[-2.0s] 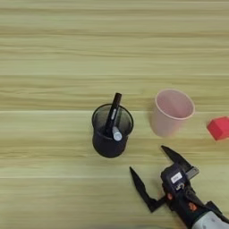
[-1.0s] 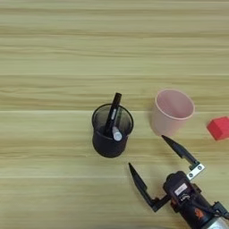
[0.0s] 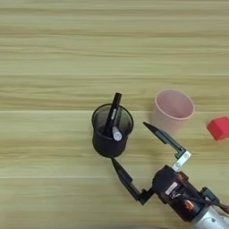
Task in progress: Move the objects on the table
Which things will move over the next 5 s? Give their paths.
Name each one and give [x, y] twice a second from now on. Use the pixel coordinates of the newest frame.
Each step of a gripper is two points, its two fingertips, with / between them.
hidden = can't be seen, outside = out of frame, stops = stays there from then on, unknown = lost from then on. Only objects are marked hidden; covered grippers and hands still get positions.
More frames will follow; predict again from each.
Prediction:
white marker: [116, 133] [116, 133] [116, 133] [116, 133] [116, 133] [115, 133] [114, 133] [115, 132] [120, 122] [123, 117] [128, 112]
black mesh pen holder: [112, 130] [112, 130] [112, 130] [112, 130] [112, 130] [112, 130] [112, 130] [113, 130] [116, 124] [117, 122] [119, 121]
black marker: [113, 116] [113, 116] [113, 116] [113, 116] [113, 116] [112, 116] [111, 115] [111, 114] [114, 109] [116, 107] [116, 106]
black robot gripper: [112, 158]/[143, 122] [101, 152]/[130, 116] [93, 147]/[121, 112] [90, 142]/[115, 109] [97, 141]/[111, 114] [102, 138]/[107, 119] [99, 127]/[105, 120] [100, 126]/[107, 119] [108, 112]/[115, 106] [112, 107]/[120, 100] [116, 101]/[124, 94]

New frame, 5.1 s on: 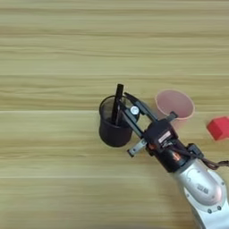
white marker: [129, 111] [135, 104] [137, 99] [141, 93] [151, 85] [167, 78] [188, 73] [194, 82] [194, 88] [190, 96] [185, 101]
black mesh pen holder: [119, 121] [122, 116] [123, 115] stops
black marker: [117, 106] [120, 102] [121, 101] stops
black robot gripper: [117, 99]/[125, 93] [125, 91]/[133, 84] [127, 85]/[135, 79] [131, 77]/[140, 72] [143, 69]/[152, 64] [162, 59]/[171, 55] [185, 53]/[195, 49] [192, 61]/[201, 57] [192, 68]/[201, 64] [187, 75]/[196, 72] [181, 81]/[189, 78]

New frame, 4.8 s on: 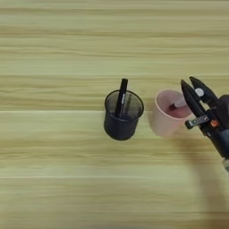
white marker: [186, 100] [184, 104] [181, 108] [178, 110] [174, 113] [170, 115] stops
black robot gripper: [182, 79]/[190, 77] [179, 82]/[188, 79] [176, 85]/[186, 82] [172, 87]/[189, 82] [167, 88]/[194, 79] [162, 89]/[200, 77] [176, 82]/[218, 71] [196, 78]/[227, 69] [212, 84]/[227, 76] [209, 98]/[227, 89] [203, 108]/[227, 99]

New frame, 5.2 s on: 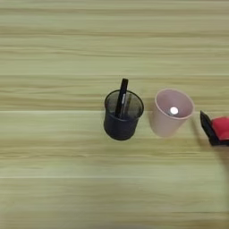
red cube: [220, 128] [220, 128] [220, 128] [220, 128] [220, 128] [219, 127] [217, 130] [200, 140] [164, 150] [136, 153] [126, 151]
black robot gripper: [201, 111]/[227, 102] [200, 118]/[227, 109] [199, 120]/[227, 111] [198, 122]/[227, 112] [201, 123]/[227, 115] [206, 124]/[225, 119] [204, 128]/[223, 122] [186, 140]/[204, 131] [151, 152]/[167, 139] [124, 157]/[139, 142] [114, 155]/[128, 141]

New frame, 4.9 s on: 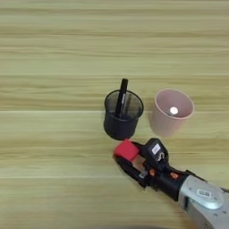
black robot gripper: [114, 155]/[129, 141] [113, 157]/[127, 142] [112, 160]/[133, 141] [127, 149]/[154, 128] [140, 158]/[169, 138] [161, 154]/[193, 137] [165, 150]/[198, 137] [157, 148]/[190, 137] [145, 139]/[178, 130] [143, 130]/[176, 122] [146, 124]/[179, 117]

